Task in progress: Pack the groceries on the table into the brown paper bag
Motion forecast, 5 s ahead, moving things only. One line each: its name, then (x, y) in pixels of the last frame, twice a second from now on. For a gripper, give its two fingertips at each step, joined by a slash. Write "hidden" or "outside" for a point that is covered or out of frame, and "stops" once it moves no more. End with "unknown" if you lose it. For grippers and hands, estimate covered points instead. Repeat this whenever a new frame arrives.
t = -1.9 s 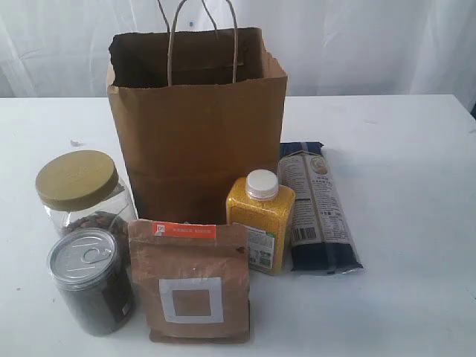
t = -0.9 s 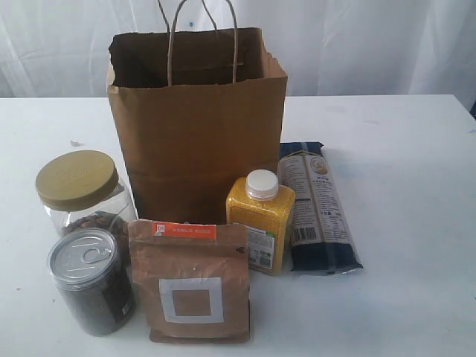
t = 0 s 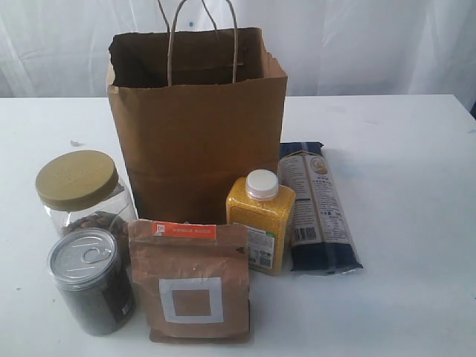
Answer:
robot's right gripper: outside outside outside outside (413, 262)/(413, 262) (370, 296)/(370, 296) (358, 277)/(358, 277) (295, 240)/(335, 194) (287, 248)/(327, 202) (260, 208)/(294, 162) (257, 231)/(287, 187)

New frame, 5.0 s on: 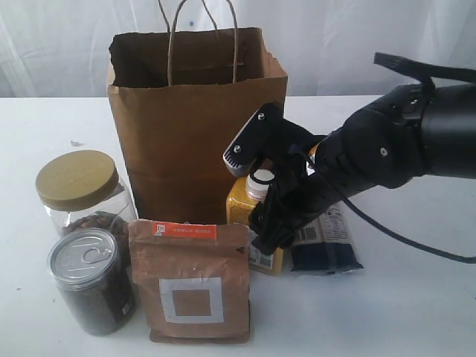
yellow grain bottle with white cap: (260, 222) (280, 227) (300, 232) (312, 236) (326, 218) (356, 109) (309, 3) (243, 8) (243, 28) (244, 49) (244, 67)
robot's right gripper: (257, 231)/(287, 187) (257, 232)/(283, 196) (283, 245)/(302, 207) (293, 235)/(313, 196) (310, 240)/(338, 202) (366, 55)/(421, 26) outside outside outside (203, 12)/outside (206, 19)/(248, 7)

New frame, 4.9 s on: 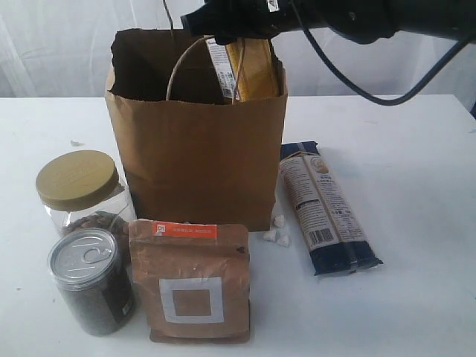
brown paper bag with handles: (198, 129) (198, 129) (200, 129) (202, 129) (203, 128) (206, 127) (210, 127) (203, 130) (201, 131) stops
robot's right gripper: (205, 15)/(247, 3) (207, 30)/(247, 18) (210, 35)/(252, 21) (207, 26)/(253, 12) (197, 9)/outside outside (226, 13)/(276, 3) (215, 29)/(261, 13) (263, 2)/outside outside (443, 133)/(443, 132)

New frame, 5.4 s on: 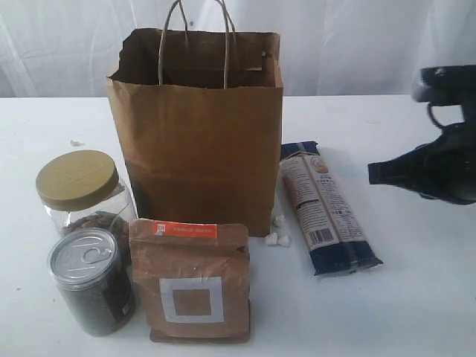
brown pouch with orange label: (190, 281) (190, 281) (190, 281) (190, 281) (191, 281) (192, 280) (191, 282) (223, 225) (277, 128) (331, 31) (247, 5)
robot's right gripper: (401, 170)/(401, 170) (380, 226)/(380, 226) (235, 220)/(241, 204) (221, 265)/(236, 202) (193, 304)/(206, 242) (194, 322)/(207, 262) (194, 315)/(207, 273) (193, 294)/(206, 251) (257, 216)/(286, 176) (320, 6)/outside outside

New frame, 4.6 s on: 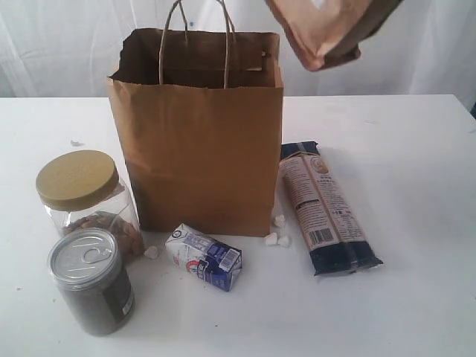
brown pouch with orange label: (329, 9) (227, 4) (239, 1) (238, 1) (202, 7) (207, 19) (208, 35) (210, 60) hidden hidden hidden
robot's right gripper: outside outside outside outside outside outside (191, 7)/outside (194, 42)/(234, 35) (184, 61)/(227, 49) (183, 60)/(229, 47) (216, 22)/(266, 7)

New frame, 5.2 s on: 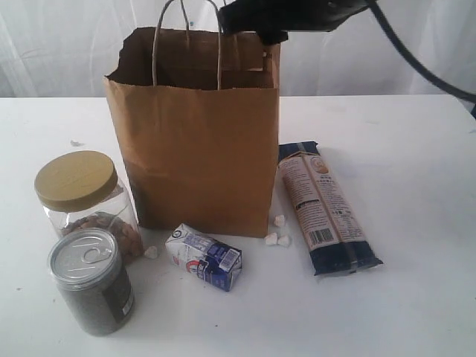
robot's right gripper: (258, 25)/(310, 5) (343, 66)/(378, 43) outside outside outside outside outside outside stops

